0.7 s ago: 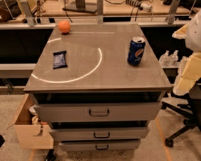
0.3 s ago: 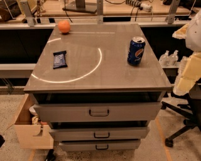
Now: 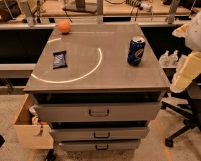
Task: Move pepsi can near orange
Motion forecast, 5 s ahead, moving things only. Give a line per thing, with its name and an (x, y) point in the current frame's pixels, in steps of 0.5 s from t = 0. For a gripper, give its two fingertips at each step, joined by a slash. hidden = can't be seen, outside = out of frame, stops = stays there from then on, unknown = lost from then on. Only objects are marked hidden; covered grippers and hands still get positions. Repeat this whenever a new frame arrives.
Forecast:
blue pepsi can: (136, 51) (136, 51) (136, 51) (136, 51) (136, 51) (136, 51) (134, 52) (131, 53) (130, 52) (130, 46) (120, 32)
white gripper with yellow fingers: (174, 90)/(173, 33) (165, 75)/(174, 25) (157, 66)/(172, 23) (146, 60)/(163, 27) (136, 61)/(152, 35) (128, 61)/(143, 41) (126, 57)/(137, 44) (125, 54)/(133, 46) (125, 53)/(133, 45) (124, 47)/(132, 39) (113, 34)/(120, 25)

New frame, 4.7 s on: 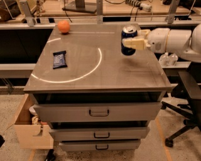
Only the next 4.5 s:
blue pepsi can: (129, 40) (115, 28) (101, 17) (85, 8) (78, 8) (75, 15) (75, 22) (77, 27) (76, 27) (75, 28)
white gripper with yellow fingers: (123, 42)/(131, 33) (108, 30)/(115, 21) (93, 17)/(99, 9) (77, 8)/(82, 1) (70, 7)/(76, 1) (68, 14)/(73, 8) (68, 21)/(73, 16) (70, 26)/(75, 20) (69, 26)/(74, 21) (66, 28)/(73, 20)

